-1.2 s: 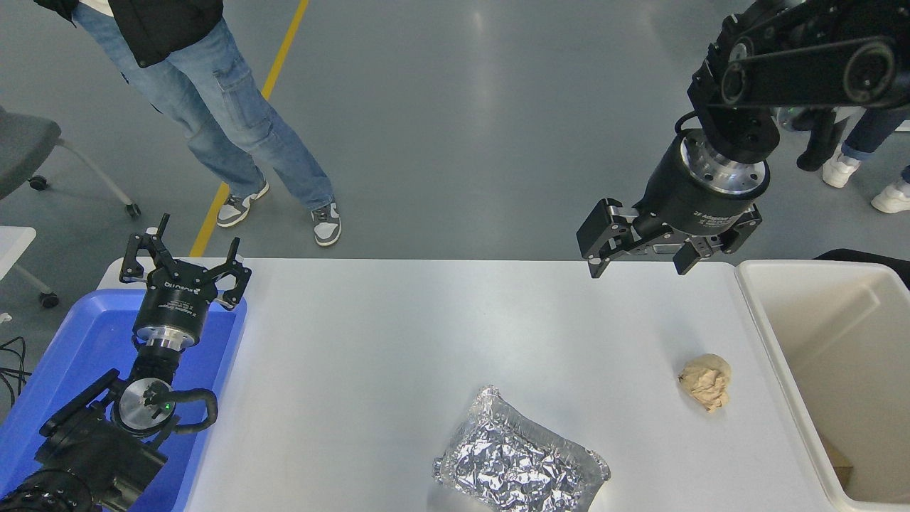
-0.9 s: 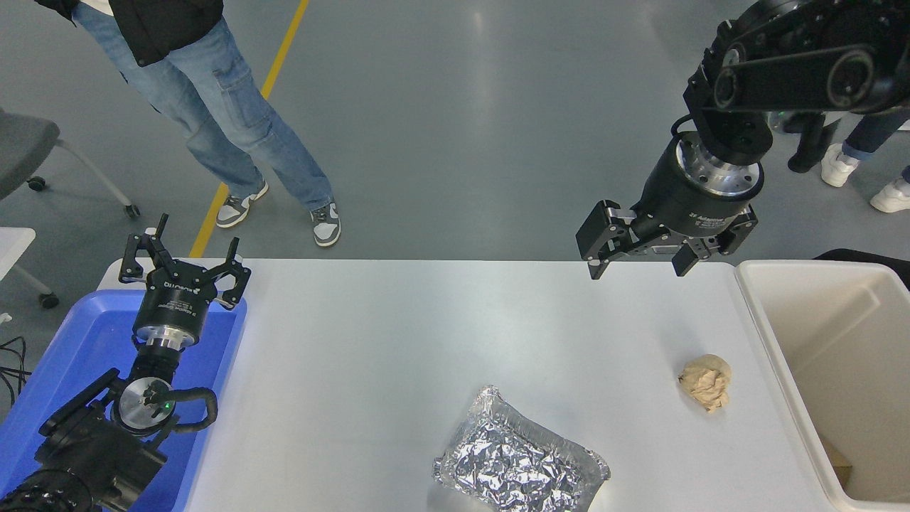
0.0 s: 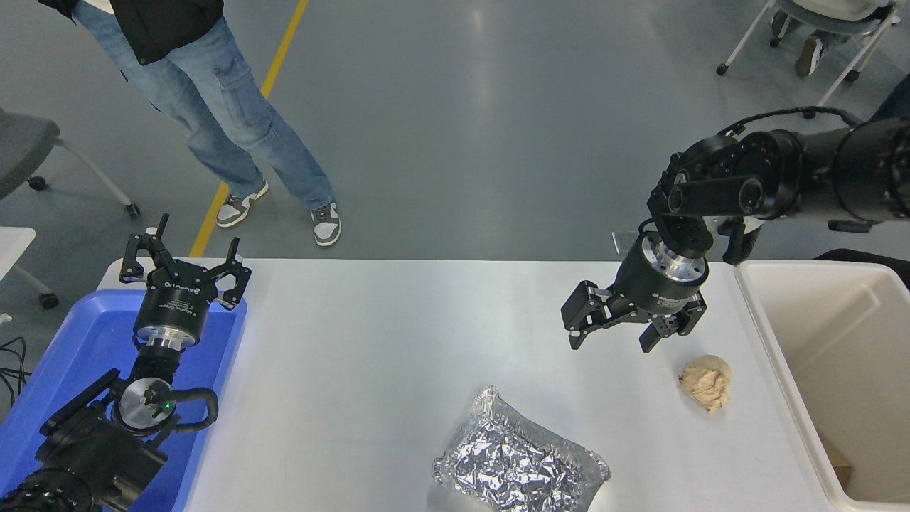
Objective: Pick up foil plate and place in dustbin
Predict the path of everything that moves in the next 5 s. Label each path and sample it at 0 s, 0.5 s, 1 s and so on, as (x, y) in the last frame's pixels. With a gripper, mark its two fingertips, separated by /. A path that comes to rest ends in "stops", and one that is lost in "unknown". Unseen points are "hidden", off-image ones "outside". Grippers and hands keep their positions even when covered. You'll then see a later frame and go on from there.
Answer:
crinkled silver foil plate: (518, 461) (518, 461) (518, 461) (518, 461) (521, 463) (541, 437) (577, 342) (572, 218) (590, 172) (726, 190) (845, 272)
robot's right gripper: (581, 343)/(645, 347) (601, 401)/(664, 419) (582, 451)/(641, 477) (561, 486)/outside outside (605, 482)/(605, 482) (648, 357)/(648, 357) (650, 205)/(650, 205) (666, 162)/(666, 162) (829, 173)/(829, 173) outside

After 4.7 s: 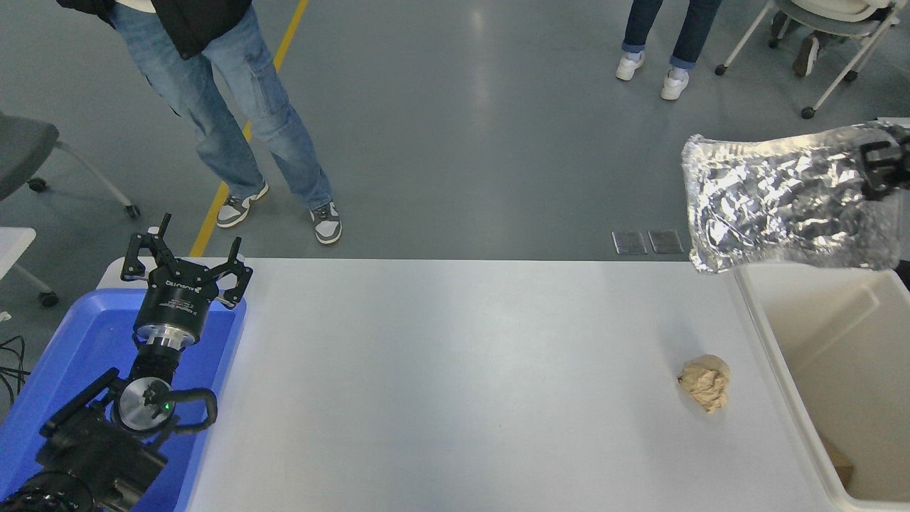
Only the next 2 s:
crinkled silver foil plate: (792, 201) (881, 321) (872, 366) (833, 451) hidden
robot's right gripper: (899, 207)/(899, 207) outside outside (874, 349)/outside (721, 285)/(784, 294)

